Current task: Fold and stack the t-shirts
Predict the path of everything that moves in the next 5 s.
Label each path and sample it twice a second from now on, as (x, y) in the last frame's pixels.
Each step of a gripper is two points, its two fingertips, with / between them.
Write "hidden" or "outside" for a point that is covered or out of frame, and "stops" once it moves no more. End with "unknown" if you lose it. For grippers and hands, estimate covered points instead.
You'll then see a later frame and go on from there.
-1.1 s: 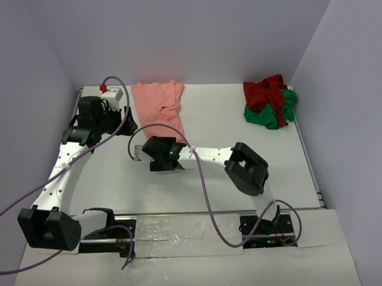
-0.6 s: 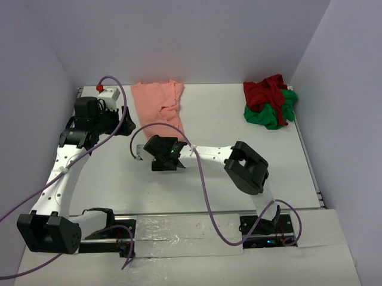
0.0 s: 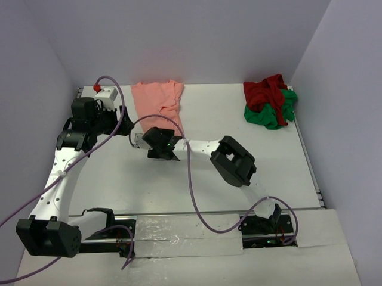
pink t-shirt: (159, 110) (160, 110) (162, 115) (165, 129) (163, 138) (160, 125) (158, 109) (159, 125) (159, 155) (159, 155) (155, 146)
robot's left gripper: (118, 122)/(134, 124) (116, 121)/(132, 124) (117, 122)/(133, 125) (117, 125)/(133, 128) (114, 123)/(131, 127) (114, 122)/(130, 126) (115, 125)/(131, 129) (113, 122)/(130, 126) stops
robot's right gripper: (167, 149)/(169, 133) (167, 142)/(167, 142) (174, 145)/(174, 145) (174, 168)/(174, 168) (175, 169)/(175, 169) (163, 126)/(163, 126) (155, 101)/(155, 101) (166, 150)/(166, 150) (166, 182)/(166, 182) (159, 147)/(159, 147) (149, 127)/(149, 127)

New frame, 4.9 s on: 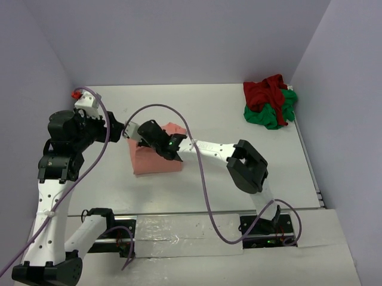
pink t-shirt: (157, 150) (149, 137) (149, 136) (149, 136) (149, 136) (149, 137) (143, 128) (112, 120) (109, 119) (109, 119) (108, 114)
robot's left gripper: (107, 121)/(124, 124) (113, 127)/(129, 130) (113, 130)/(129, 134) (124, 131)/(127, 131) (143, 139)/(143, 139) (156, 141)/(156, 141) (156, 130)/(156, 130) (112, 114)/(112, 114) (103, 104)/(103, 104) (102, 117)/(102, 117) (106, 133)/(106, 133)
robot's right gripper: (153, 133)/(153, 133) (139, 117)/(148, 102) (153, 123)/(162, 111) (157, 121)/(157, 121) (192, 99)/(192, 99) (198, 103)/(198, 103) (209, 96)/(209, 96) (218, 93)/(218, 93) (218, 93)/(218, 93) (220, 94)/(220, 94) (226, 94)/(226, 94)

